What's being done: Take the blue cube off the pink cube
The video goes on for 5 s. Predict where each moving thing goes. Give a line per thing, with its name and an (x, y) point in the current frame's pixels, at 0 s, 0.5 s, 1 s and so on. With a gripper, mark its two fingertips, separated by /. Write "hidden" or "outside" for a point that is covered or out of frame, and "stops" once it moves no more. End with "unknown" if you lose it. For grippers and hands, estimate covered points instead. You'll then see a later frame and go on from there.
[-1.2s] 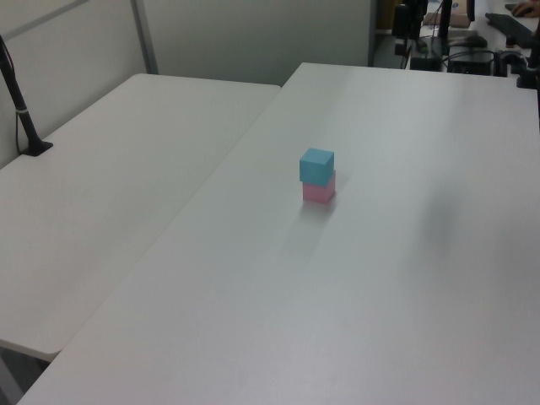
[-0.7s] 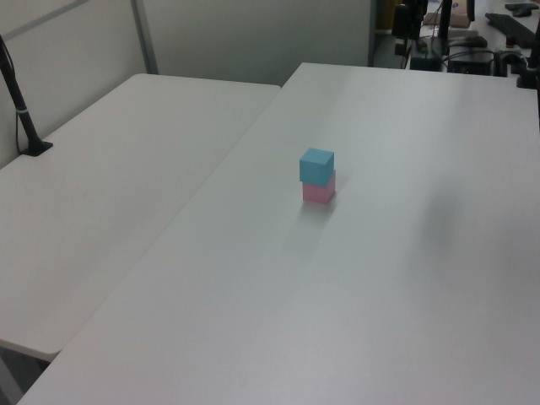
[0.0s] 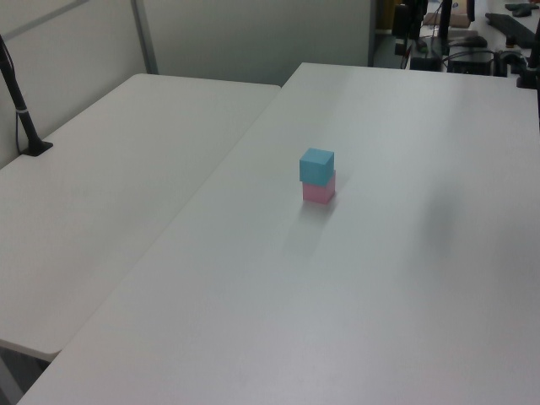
blue cube: (316, 167) (316, 167) (316, 167) (316, 167) (316, 167) (316, 167) (316, 167) (314, 166) (311, 162) (337, 116) (372, 110)
gripper: (414, 40)/(401, 55) (414, 40)/(401, 55) (410, 40)/(404, 55) (400, 61)/(393, 77) (366, 95)/(352, 110) (336, 142)/(320, 157) (332, 150)/(315, 167) (328, 162)/(317, 175) (322, 156)/(313, 166) (348, 110)/(340, 119) (391, 101)/(388, 111)

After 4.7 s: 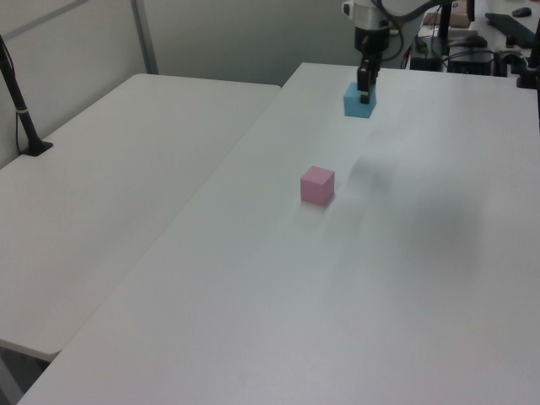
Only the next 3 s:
blue cube: (359, 100) (382, 119) (377, 131) stops
gripper: (370, 94)/(365, 103) (393, 111)/(390, 120) (387, 125)/(385, 136) (389, 117)/(385, 135) (399, 62)/(393, 77) (410, 39)/(395, 54) (408, 39)/(395, 55)

